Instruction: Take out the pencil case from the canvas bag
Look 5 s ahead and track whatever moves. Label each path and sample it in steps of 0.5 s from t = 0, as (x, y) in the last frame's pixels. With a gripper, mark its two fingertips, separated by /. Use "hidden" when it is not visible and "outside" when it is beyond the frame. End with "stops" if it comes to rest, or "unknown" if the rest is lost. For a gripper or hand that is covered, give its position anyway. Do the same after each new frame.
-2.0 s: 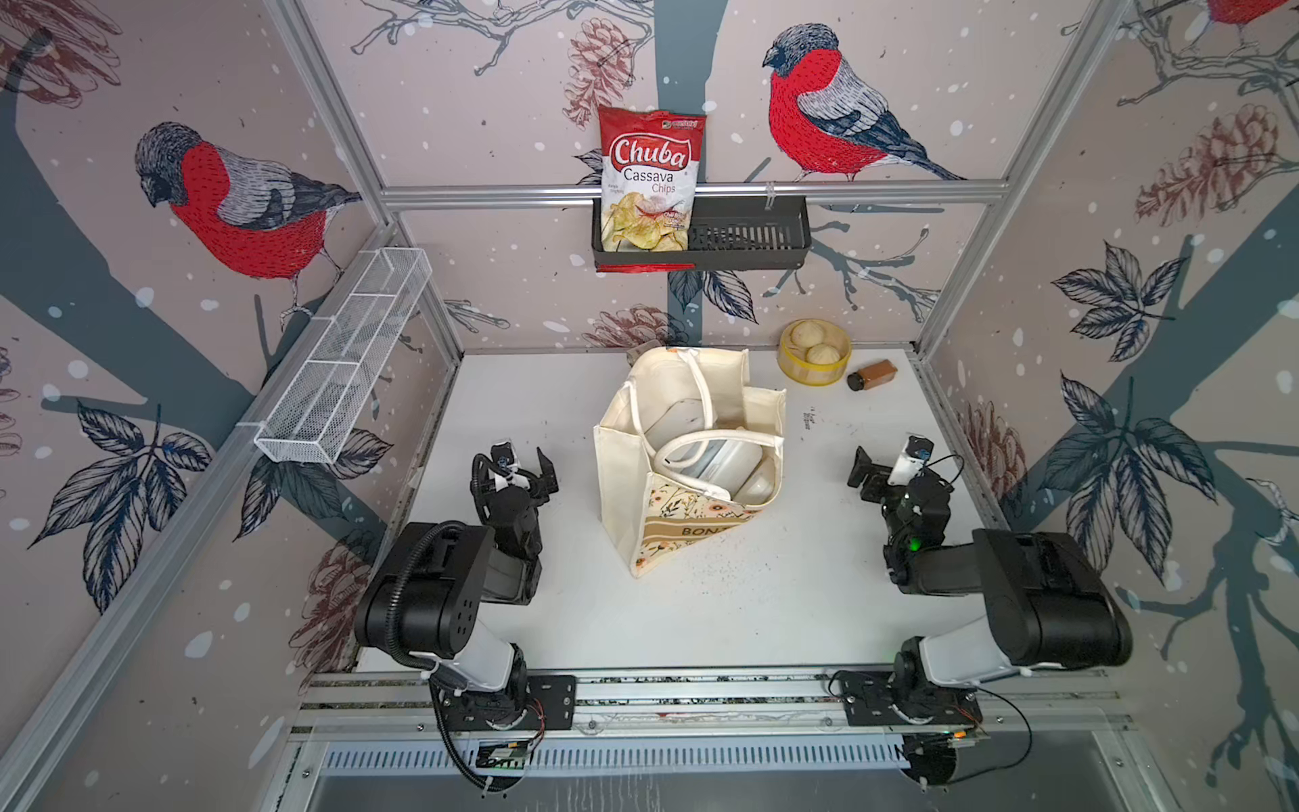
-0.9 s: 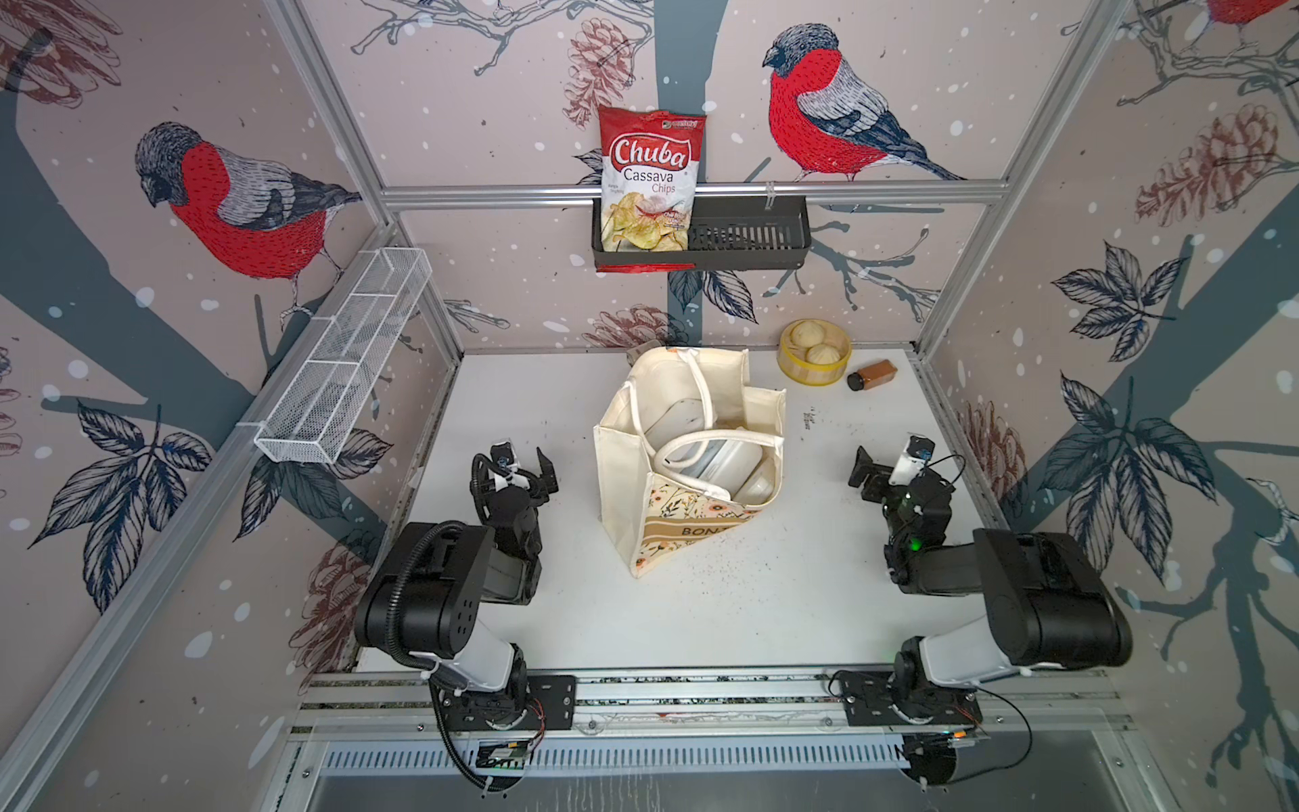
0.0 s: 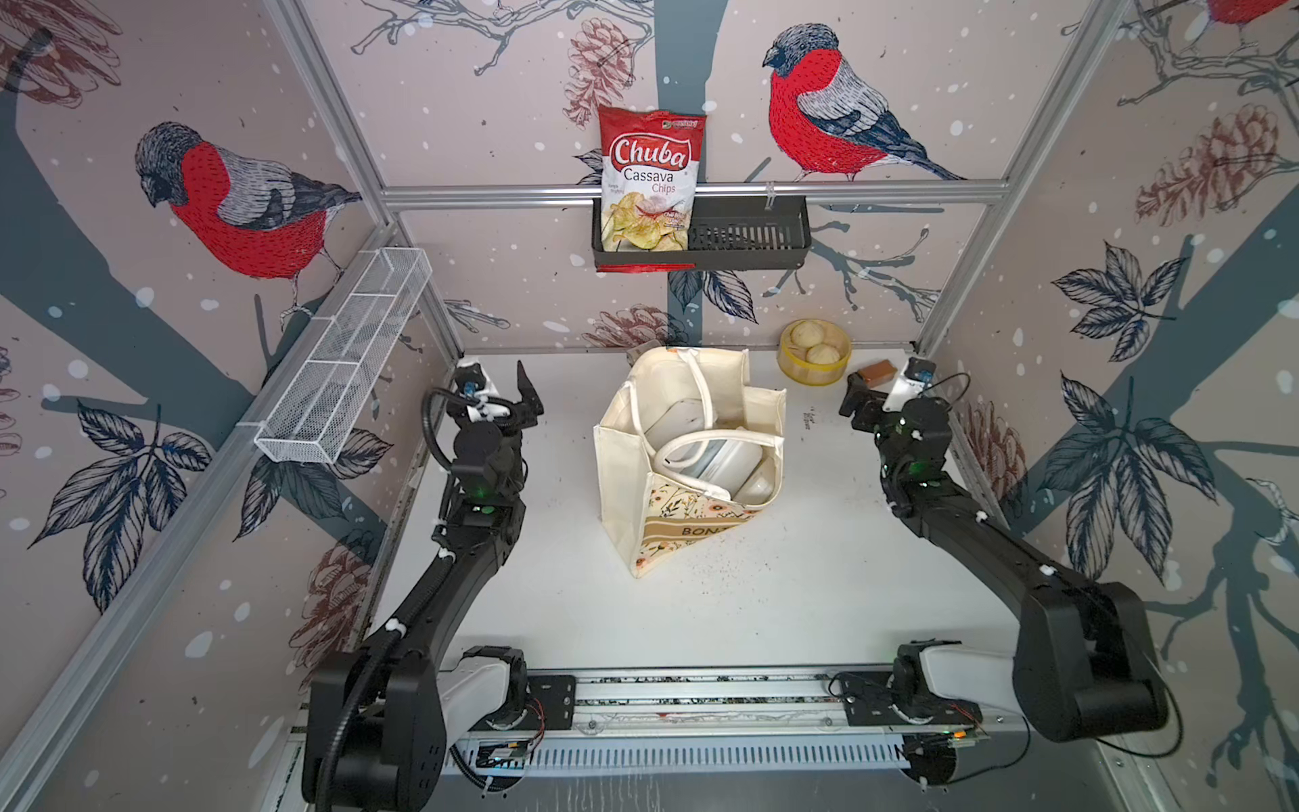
cream canvas tote bag: (688, 457) (688, 457) (688, 457) (688, 457) (688, 457) (683, 452) (657, 431) (635, 432) (629, 436) (629, 445) (630, 448)
translucent grey pencil case: (751, 483) (751, 483) (751, 483) (751, 483) (751, 483) (745, 481) (713, 471) (675, 473) (661, 477) (656, 484) (654, 485)
light blue pencil case: (723, 469) (723, 469) (723, 469) (723, 469) (723, 469) (717, 466) (686, 453) (653, 453) (641, 456) stops
robot's left gripper: (470, 373)/(519, 362) (589, 291)/(627, 294) (619, 326)/(655, 332) (629, 347)/(658, 354) (643, 364)/(654, 367) (651, 373)/(652, 374) (630, 351)/(632, 352) (602, 360)/(604, 360) (610, 361)/(612, 361) (618, 367)/(619, 367) (625, 368)/(627, 369)
robot's right gripper: (851, 376)/(900, 386) (769, 364)/(810, 365) (749, 425)/(788, 427) (742, 446)/(772, 446) (744, 446)/(774, 446) (746, 451)/(777, 452) (735, 440)/(737, 440) (673, 445)/(682, 444) (691, 430)/(721, 425) (612, 437)/(639, 426) (623, 429)/(648, 432)

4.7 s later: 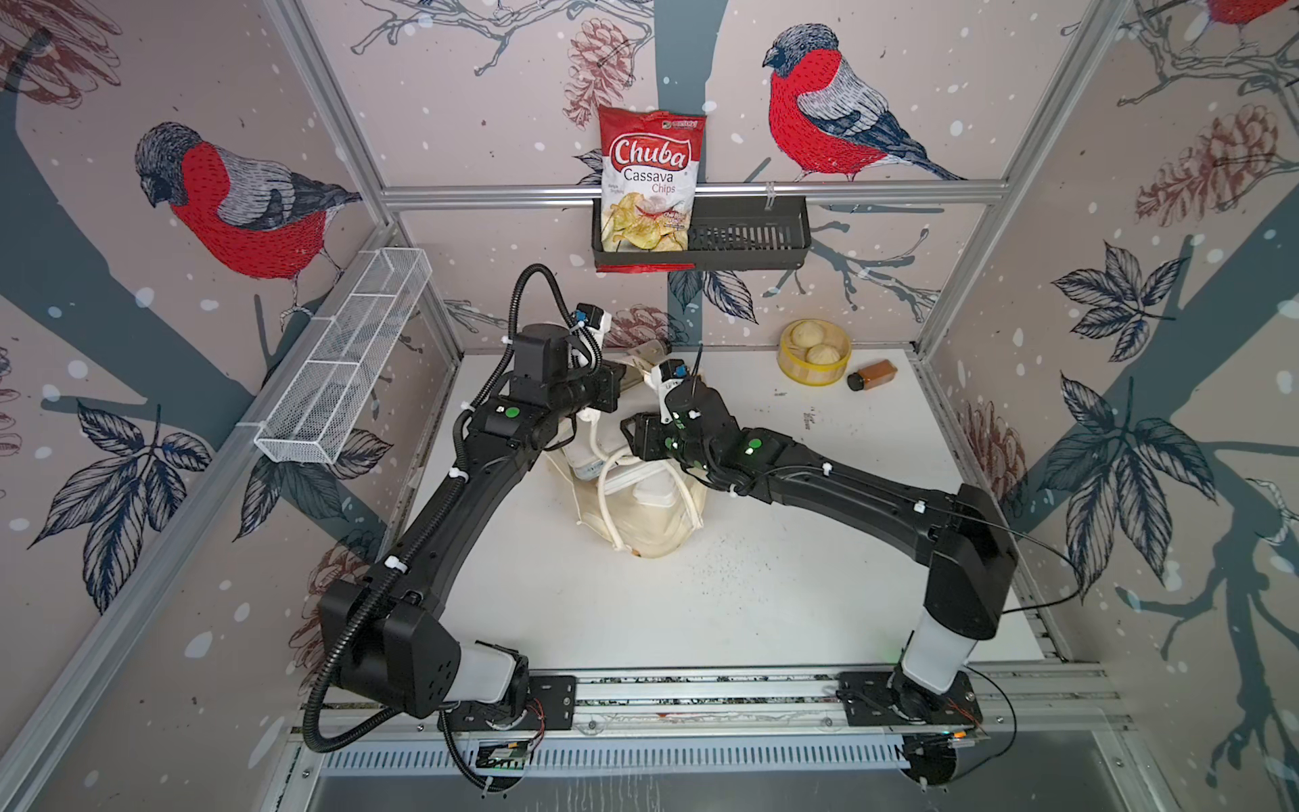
light blue pencil case: (635, 463) (637, 453) (638, 444) (640, 438) stops
robot's right gripper: (620, 426)/(644, 425) (619, 445)/(645, 444) (648, 478)/(675, 471) (604, 470)/(633, 461) (606, 491)/(619, 487) (658, 515)/(667, 514) (624, 473)/(650, 455) (658, 458)/(668, 423) (639, 452)/(642, 425) (642, 475)/(642, 469) (676, 534)/(679, 515)

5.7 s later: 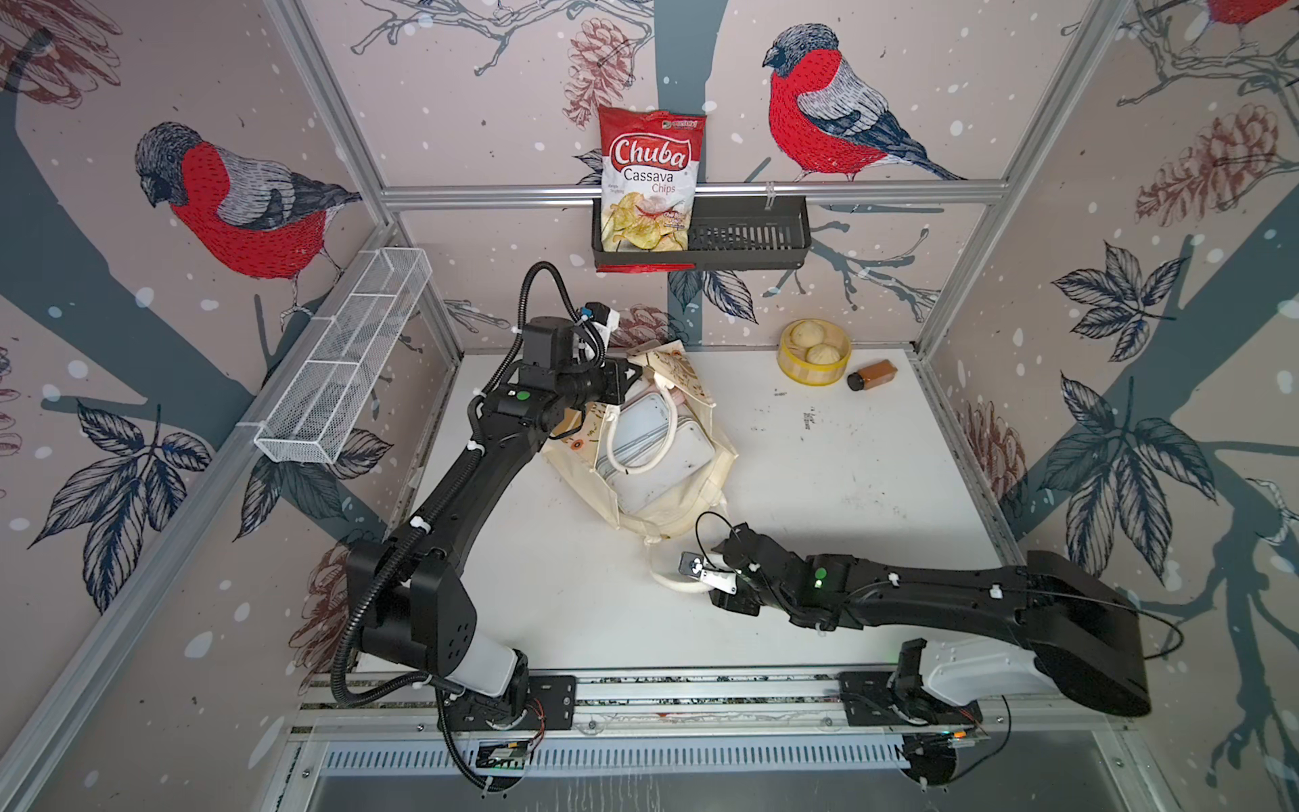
robot's right gripper: (708, 586)/(714, 553) (700, 604)/(708, 568) (683, 613)/(703, 554) (685, 482)/(719, 473) (668, 485)/(690, 494) (639, 482)/(663, 497) (626, 471)/(654, 489) (635, 468)/(666, 490) (639, 462)/(669, 485) (631, 444)/(659, 474) (649, 460)/(669, 486)

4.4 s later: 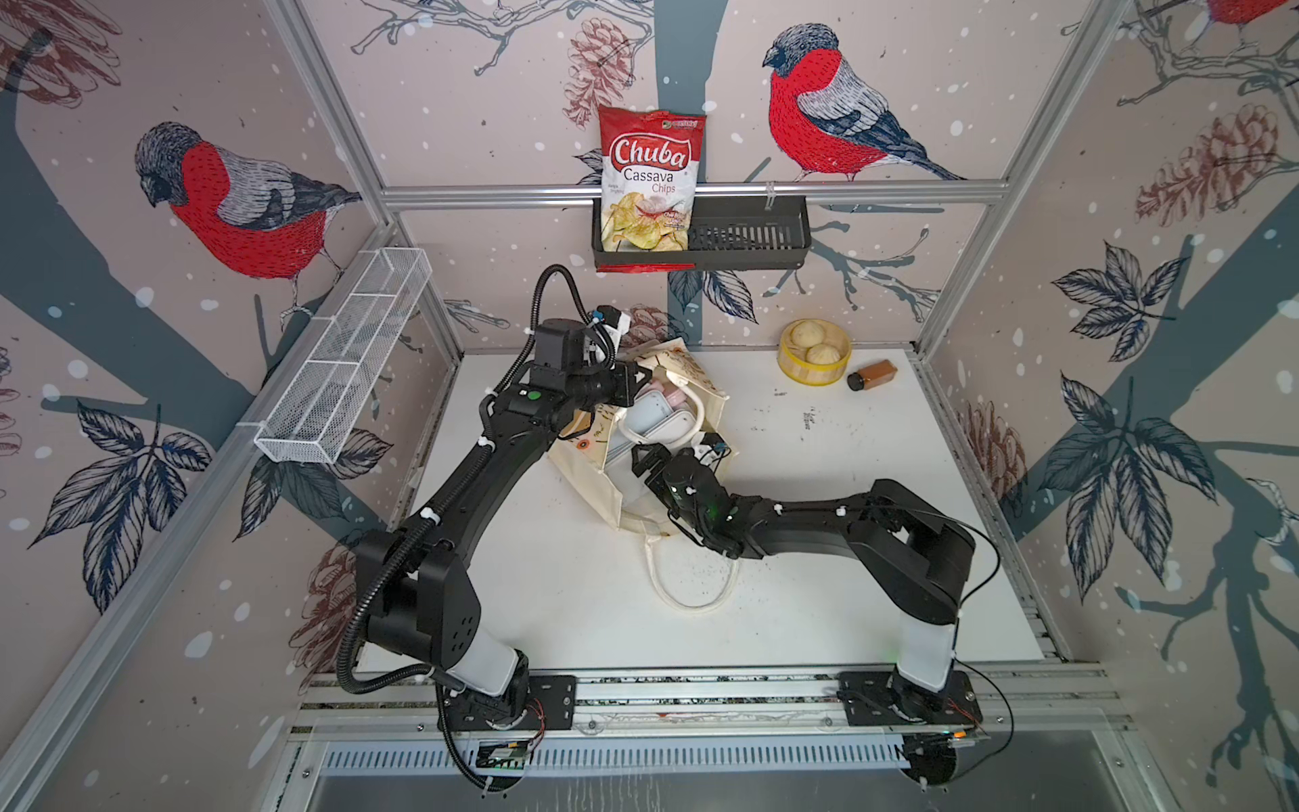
translucent grey pencil case: (658, 475) (658, 480) (658, 483) (658, 485) (654, 493) (649, 501) (645, 516) (666, 525) (683, 542) (686, 557) (686, 558)
light blue pencil case: (654, 438) (655, 445) (656, 451) (656, 451) (656, 453) (656, 455) (654, 458) stops
robot's right gripper: (635, 448)/(662, 476) (646, 459)/(669, 486) (645, 463)/(662, 487) (646, 464)/(664, 485) (647, 470)/(666, 486) (642, 482)/(658, 498) (637, 495)/(653, 513) (657, 502)/(677, 520) (703, 505)/(721, 519) (650, 532)/(694, 534) (652, 553)/(700, 540)

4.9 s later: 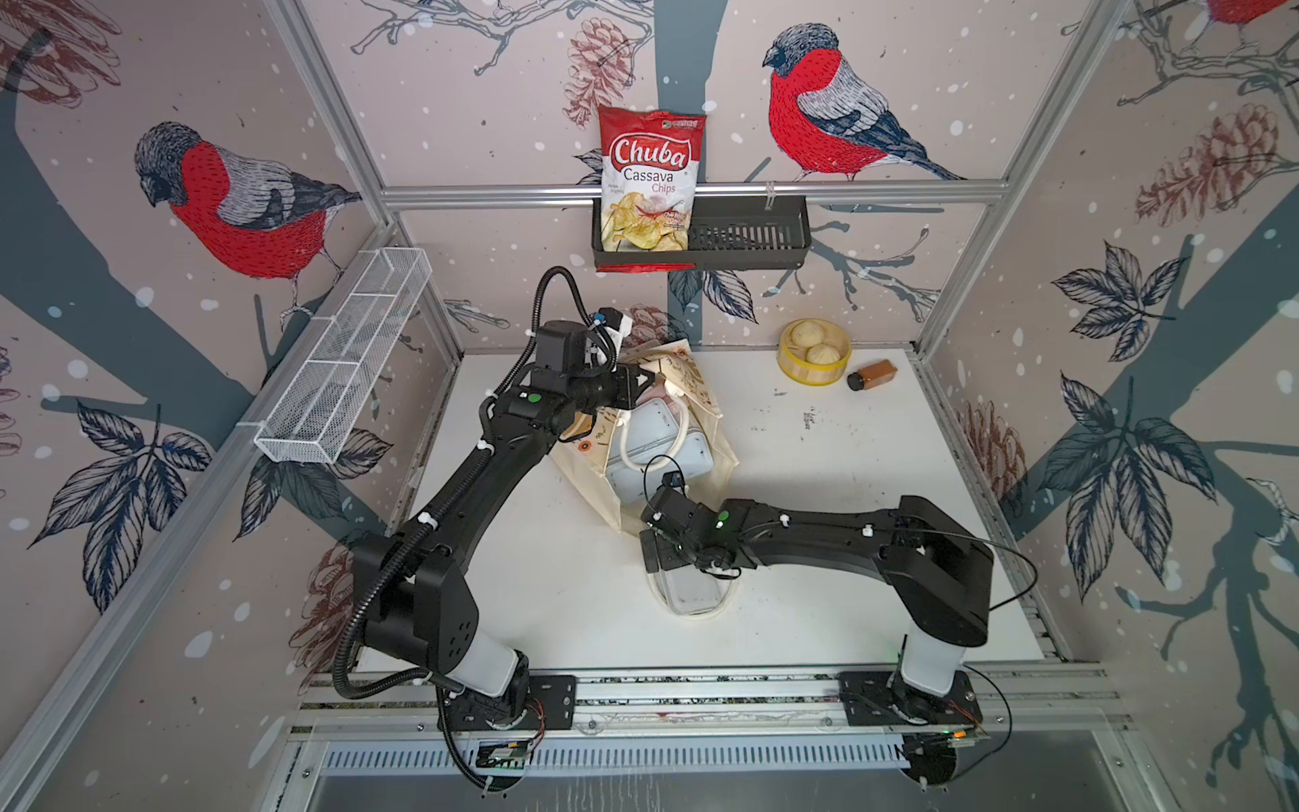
translucent grey pencil case: (686, 558) (687, 558) (688, 558) (704, 538) (737, 485) (739, 437) (741, 396) (739, 399) (736, 411) stops
robot's right gripper: (647, 550)/(696, 538) (658, 558)/(706, 543) (660, 573)/(707, 558) (660, 556)/(705, 542) (763, 470)/(807, 477) (749, 413)/(788, 417) (723, 406)/(760, 403) (717, 407)/(757, 404) (716, 431)/(755, 426) (713, 427)/(755, 426) (712, 408)/(757, 407)

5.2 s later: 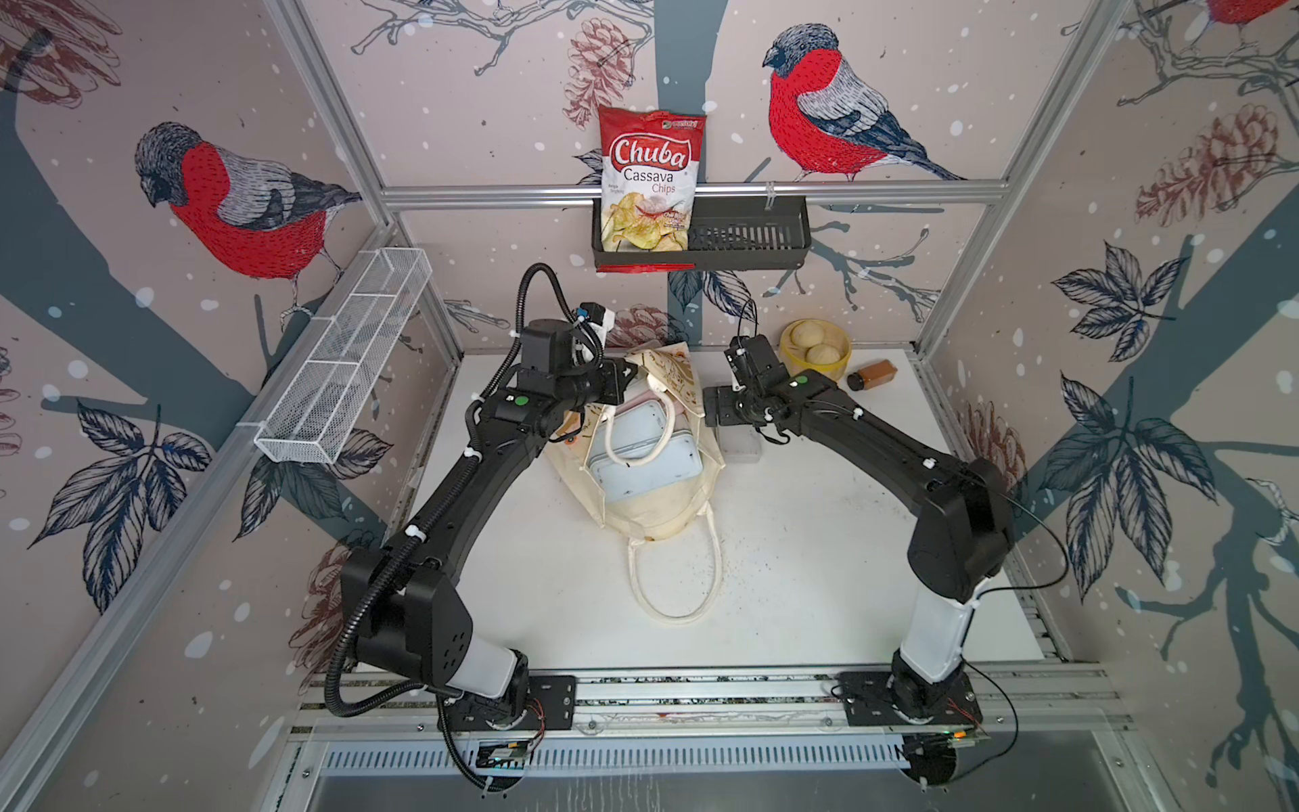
robot's right gripper: (705, 408)/(750, 404) (665, 431)/(710, 413) (614, 499)/(650, 463) (628, 486)/(665, 478) (631, 490)/(668, 505) (620, 484)/(650, 505) (648, 479)/(678, 502) (654, 457)/(676, 484) (665, 445)/(676, 476) stops

